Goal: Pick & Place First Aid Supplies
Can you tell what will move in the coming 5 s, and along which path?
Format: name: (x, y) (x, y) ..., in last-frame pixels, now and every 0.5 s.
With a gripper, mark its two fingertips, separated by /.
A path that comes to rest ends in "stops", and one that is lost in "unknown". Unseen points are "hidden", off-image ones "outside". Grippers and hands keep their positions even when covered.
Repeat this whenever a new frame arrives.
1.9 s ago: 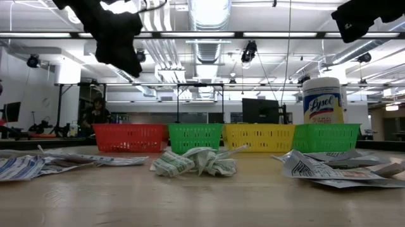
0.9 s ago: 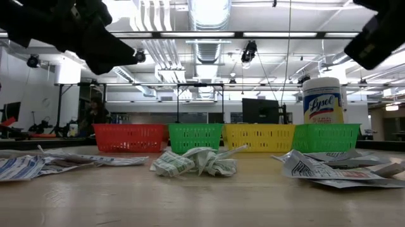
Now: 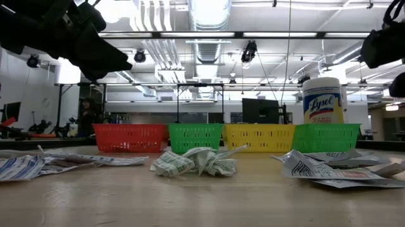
small white sachet: hidden hidden hidden hidden hidden hidden (377, 107) (293, 60) (265, 46) (245, 39) (233, 38)
robot's left gripper: (130, 66)/(128, 59) (130, 66)/(128, 59) (130, 66)/(128, 59) (130, 66)/(128, 59) (130, 66)/(128, 59) (130, 66)/(128, 59) (134, 60)/(132, 52) (146, 55)/(143, 46) (160, 46)/(158, 37) (187, 44)/(187, 36) (210, 49)/(211, 41)
robot's right gripper: outside outside outside outside outside outside (360, 101)/(360, 101) (287, 59)/(287, 59) (268, 49)/(268, 49) (248, 39)/(248, 39) (235, 40)/(235, 40)

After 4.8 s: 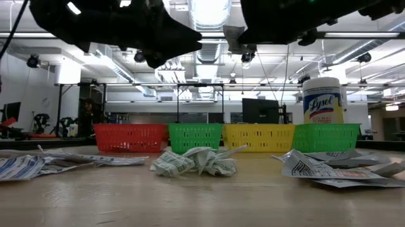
small white sachet: (235, 40) (229, 34) (227, 34) (227, 35) (226, 35) (223, 41) (210, 63) (174, 82) (149, 97) (144, 103) (137, 113)
robot's left gripper: (203, 46)/(204, 38) (215, 47)/(217, 39) (216, 41)/(218, 34) (217, 39)/(219, 31) (225, 43)/(228, 36) (226, 42)/(226, 41) (211, 68)/(211, 68) (168, 88)/(168, 88) (148, 99)/(148, 99) (141, 107)/(141, 107) (136, 115)/(136, 115)
robot's right gripper: (240, 42)/(240, 42) (232, 36)/(232, 36) (232, 36)/(232, 36) (232, 37)/(232, 37) (232, 37)/(232, 37) (228, 38)/(228, 38) (231, 51)/(234, 50) (235, 52)/(240, 50) (259, 45)/(258, 45) (285, 22)/(283, 24) (301, 30)/(300, 33)

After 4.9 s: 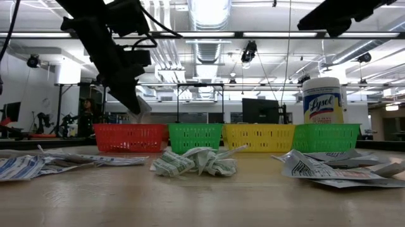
small white sachet: (139, 110) (130, 122) hidden hidden hidden hidden hidden hidden hidden hidden hidden
robot's left gripper: (137, 113)/(137, 113) (131, 126)/(131, 126) (127, 132)/(128, 132) (126, 136)/(126, 136) (130, 135)/(131, 135) (132, 123)/(135, 122) (138, 96)/(140, 93) (145, 88)/(145, 84) (139, 73)/(137, 67) (130, 62)/(127, 56) (126, 64)/(124, 58)
robot's right gripper: (300, 27)/(298, 29) (302, 34)/(301, 36) (307, 20)/(305, 22) (317, 23)/(315, 25) (317, 24)/(316, 27) (317, 24)/(316, 27) (317, 25)/(316, 28) (342, 15)/(337, 20) (345, 28)/(340, 32) (352, 43)/(347, 47) (372, 58)/(363, 64)

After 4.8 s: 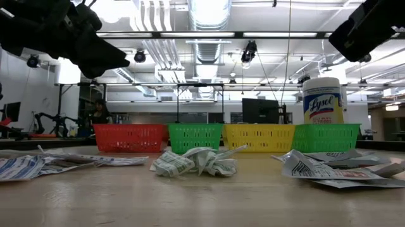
white packet with blue print: hidden hidden hidden hidden hidden hidden hidden (400, 158) (390, 145) (374, 124) (366, 113)
robot's left gripper: (127, 63)/(125, 56) (125, 65)/(123, 59) (121, 67)/(118, 60) (120, 67)/(117, 60) (120, 67)/(117, 60) (120, 67)/(117, 60) (120, 67)/(117, 60) (120, 67)/(117, 60) (120, 67)/(117, 60) (120, 67)/(117, 60) (121, 62)/(118, 55)
robot's right gripper: (358, 35)/(352, 41) (396, 65)/(379, 77) outside/(403, 108) outside outside outside outside outside outside (391, 108)/(391, 108) (353, 96)/(353, 96)

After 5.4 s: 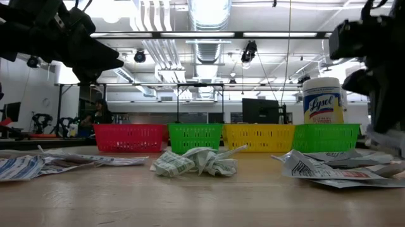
white packet with blue print: (387, 140) (387, 153) (386, 155) stops
flat white gauze packet: (383, 156) (383, 156) (383, 156) (383, 156) (383, 156) (383, 156) (383, 156) (383, 156) (383, 156) (389, 144) (336, 82)
robot's right gripper: (380, 133)/(380, 133) (381, 151)/(381, 151) (383, 155)/(382, 155) (391, 157)/(385, 156) outside/(393, 158) outside/(400, 153) outside outside outside outside (354, 82)/(354, 82)

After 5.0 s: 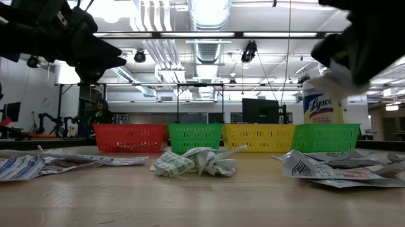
flat white gauze packet: (336, 82) (285, 23) hidden hidden hidden hidden hidden hidden hidden hidden hidden
robot's left gripper: (125, 62)/(121, 54) (134, 55)/(130, 47) (140, 33)/(134, 24) (161, 13)/(154, 2) outside outside outside outside outside outside outside
robot's right gripper: (354, 82)/(354, 82) (299, 21)/(298, 21) outside outside outside outside outside outside outside outside outside

